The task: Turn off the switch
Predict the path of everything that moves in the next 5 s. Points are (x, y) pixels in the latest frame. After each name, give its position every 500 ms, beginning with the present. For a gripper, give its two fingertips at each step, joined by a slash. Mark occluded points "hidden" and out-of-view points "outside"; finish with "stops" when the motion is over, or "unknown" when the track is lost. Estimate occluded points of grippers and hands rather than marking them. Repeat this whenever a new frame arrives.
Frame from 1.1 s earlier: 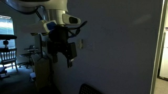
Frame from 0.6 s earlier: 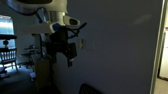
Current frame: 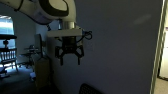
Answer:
gripper: (79, 65)/(63, 65) (85, 64)/(70, 66) (86, 59)/(74, 62) (86, 55)/(77, 60) (87, 51)/(80, 55) (87, 49)/(81, 54) (87, 49)/(83, 55) (89, 46)/(86, 53) (88, 45)/(84, 51) (89, 42)/(85, 48) (90, 45)/(87, 51)

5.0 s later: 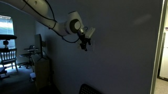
gripper: (90, 45)/(87, 51) (90, 45)/(87, 50) (90, 41)/(88, 47) (91, 41)/(88, 46) (90, 42)/(87, 47) (89, 50)/(86, 55) (89, 47)/(85, 52) (90, 44)/(86, 49) (91, 44)/(87, 49) (91, 46)/(87, 51) (89, 49)/(84, 53)

